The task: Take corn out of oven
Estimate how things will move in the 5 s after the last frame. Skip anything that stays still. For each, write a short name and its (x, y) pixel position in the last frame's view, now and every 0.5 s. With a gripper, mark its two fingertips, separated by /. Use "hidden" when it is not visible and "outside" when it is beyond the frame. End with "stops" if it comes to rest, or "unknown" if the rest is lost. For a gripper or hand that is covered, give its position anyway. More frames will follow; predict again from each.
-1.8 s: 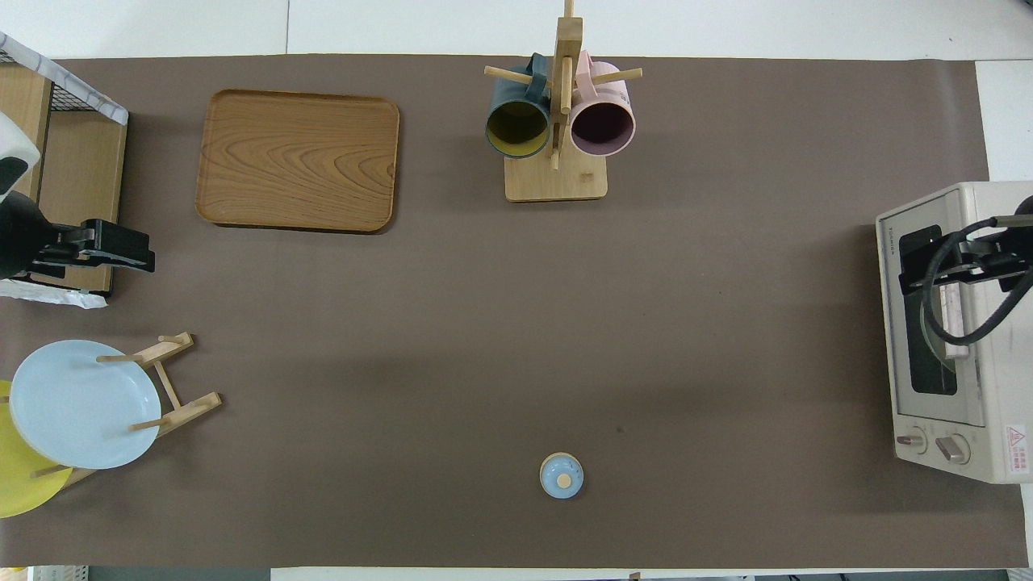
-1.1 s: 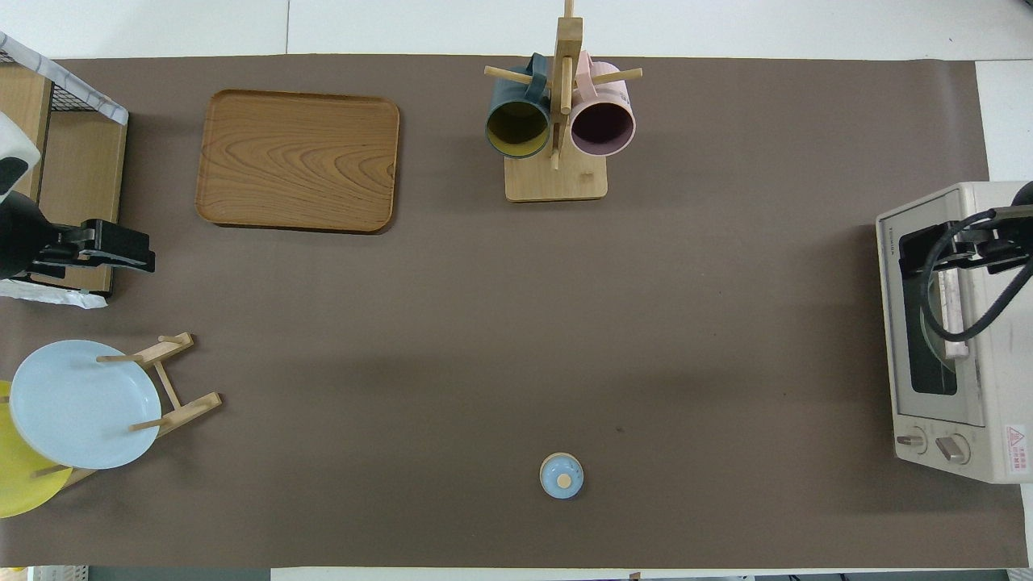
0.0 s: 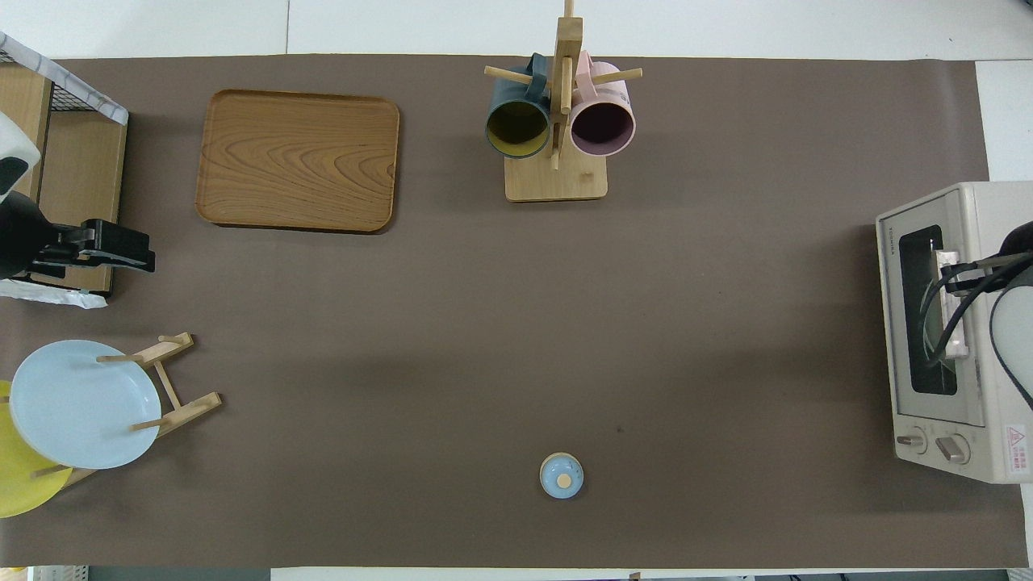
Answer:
toaster oven door: (931, 307) (931, 307) (931, 307) (928, 307) (907, 309) (882, 310) (858, 313) (847, 315) (840, 316) stops
robot's right gripper: (961, 286)/(961, 287) (959, 291)/(958, 291) (957, 300)/(956, 300) (949, 300)/(949, 300) (914, 301)/(913, 301) (863, 301)/(862, 301) (808, 293)/(807, 293) (788, 295)/(787, 296) (772, 302)/(771, 302) (788, 299)/(788, 299) (835, 305)/(808, 307)

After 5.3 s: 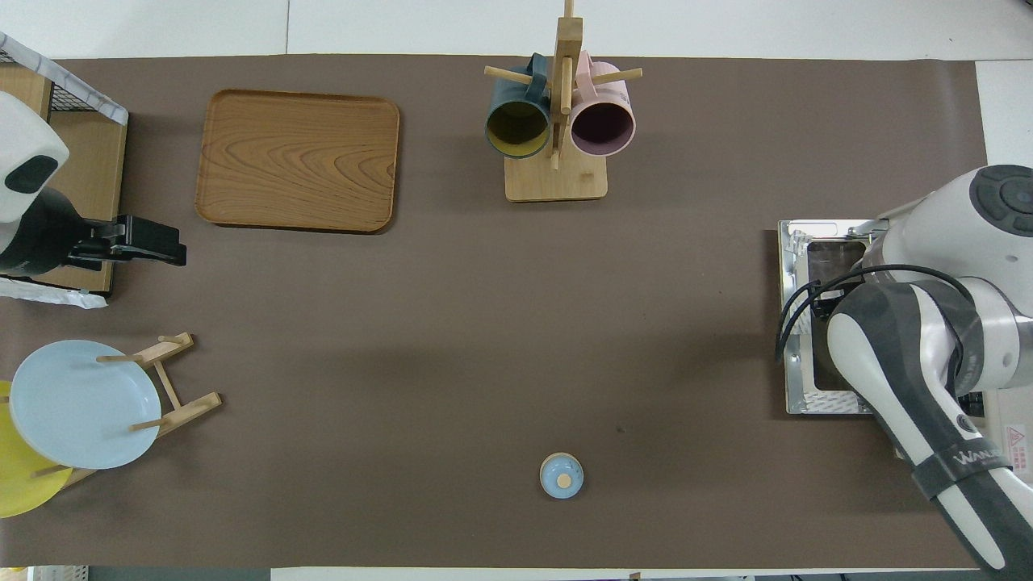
pale green plate: hidden hidden (908, 312) (901, 315) hidden (665, 321) (578, 337) (558, 345) stops
yellow corn cob: hidden hidden hidden hidden hidden (678, 324) (590, 338) (567, 346) (557, 347) stops
robot's left gripper: (176, 252)/(96, 258) (210, 250)/(135, 255) (226, 252)/(154, 257) (228, 252)/(155, 257) (228, 252)/(155, 257) (223, 251)/(151, 256) (193, 247)/(121, 253) (191, 247)/(119, 253) (199, 244)/(129, 251) (295, 249)/(228, 249) (394, 266)/(329, 265)
robot's right gripper: (850, 313)/(824, 314) (856, 319)/(830, 320) (853, 330)/(839, 330) (831, 328)/(829, 328) (729, 324)/(727, 324) (582, 329)/(581, 329) (522, 342)/(520, 342) (501, 353)/(499, 353) (516, 336)/(495, 335) (647, 350)/(639, 349) (729, 370)/(729, 370)

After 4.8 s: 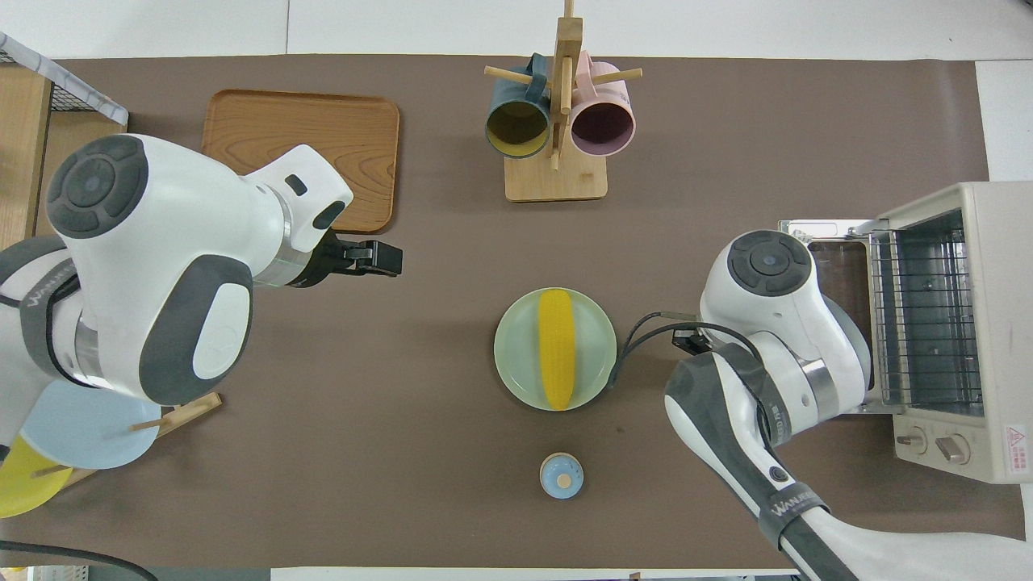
toaster oven door: (836, 316) (836, 316) (836, 316) (839, 316) (870, 311) (912, 308) (924, 307) stops
yellow corn cob: (557, 347) (557, 347) (557, 347) (557, 347) (557, 347) (557, 347) (515, 321) (338, 224) (280, 150) (279, 141) (280, 141)
robot's left gripper: (389, 264)/(324, 264) (467, 291)/(402, 288) (568, 352)/(507, 340) (585, 343)/(528, 334) (583, 342)/(528, 332) (574, 341)/(541, 336) (542, 311)/(506, 311) (359, 216)/(322, 220) (293, 136)/(261, 142) (293, 129)/(263, 135) (299, 126)/(250, 132)
robot's right gripper: (715, 360)/(714, 359) (745, 378)/(744, 378) (766, 382)/(766, 382) (781, 379)/(781, 379) (832, 368)/(831, 368) (932, 371)/(932, 371) (946, 366)/(946, 366) (977, 372)/(976, 372) (976, 341)/(939, 342) (995, 307)/(908, 313) (976, 278)/(890, 287)

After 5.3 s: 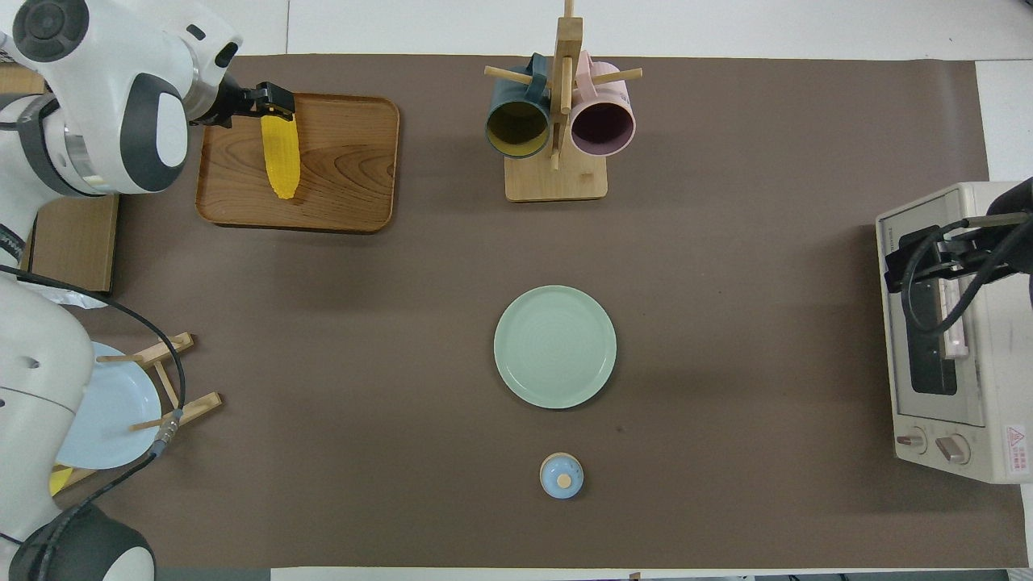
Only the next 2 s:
robot's left gripper: (284, 110)/(227, 118) (200, 120)/(132, 131) (134, 201)/(51, 214) (114, 280)/(29, 296) (145, 261)/(59, 271)

